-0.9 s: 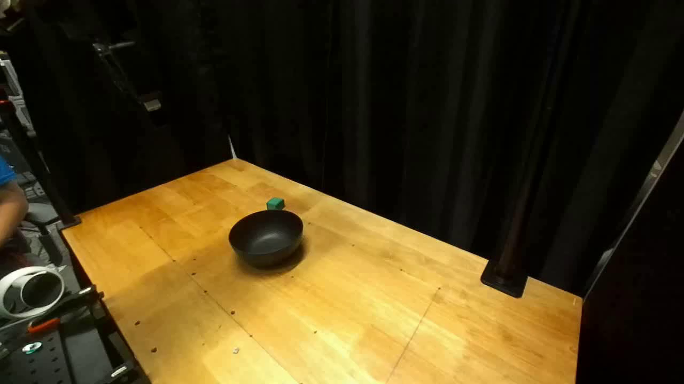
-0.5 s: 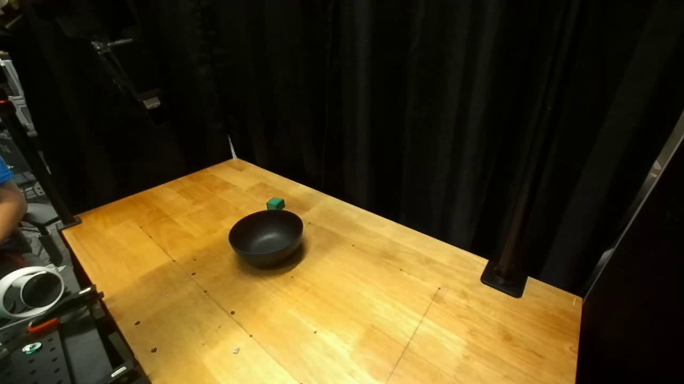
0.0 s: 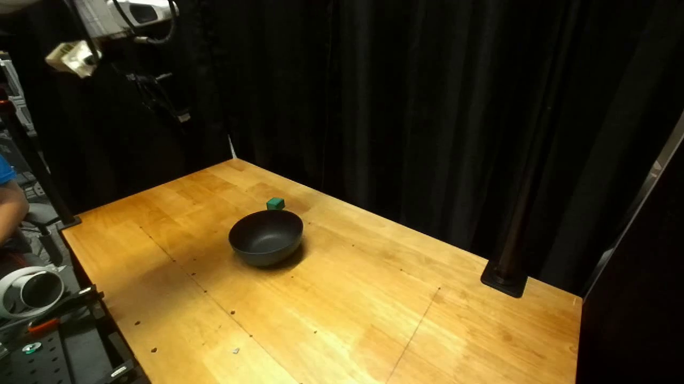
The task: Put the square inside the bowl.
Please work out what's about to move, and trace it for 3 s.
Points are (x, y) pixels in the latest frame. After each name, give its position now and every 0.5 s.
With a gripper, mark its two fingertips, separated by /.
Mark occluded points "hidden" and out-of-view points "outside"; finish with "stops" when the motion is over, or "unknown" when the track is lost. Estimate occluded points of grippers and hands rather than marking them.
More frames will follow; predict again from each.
green cube: (276, 205) (276, 205) (276, 205) (276, 205) (275, 204) (271, 199) (267, 194)
robot gripper: (193, 133)/(178, 129) (239, 155)/(221, 149) (257, 175)/(240, 168) (272, 194)/(258, 188) (282, 207)/(269, 201) (277, 202)/(266, 197) (271, 197)/(262, 193)

